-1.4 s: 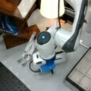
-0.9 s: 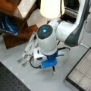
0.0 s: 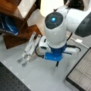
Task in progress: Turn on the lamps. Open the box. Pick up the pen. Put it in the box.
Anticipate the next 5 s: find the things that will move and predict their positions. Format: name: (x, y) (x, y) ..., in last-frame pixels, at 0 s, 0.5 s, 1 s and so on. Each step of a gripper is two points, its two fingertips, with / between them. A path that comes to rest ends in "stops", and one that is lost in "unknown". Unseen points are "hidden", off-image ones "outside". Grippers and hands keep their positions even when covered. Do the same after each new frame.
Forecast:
black pen: (58, 60) (66, 60) (75, 62) (83, 65) (89, 69) (89, 72) stops
gripper: (59, 57)/(61, 57) (67, 56)/(69, 57) (76, 58)/(78, 59) (85, 60)/(87, 61) outside outside outside outside (88, 64)/outside (83, 59)/outside (74, 56)/(88, 63)

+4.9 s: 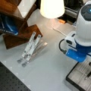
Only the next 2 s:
gripper: (75, 56)/(89, 64) (67, 53)/(81, 60) (61, 50)/(73, 57) (57, 48)/(68, 56) (54, 46)/(65, 53)

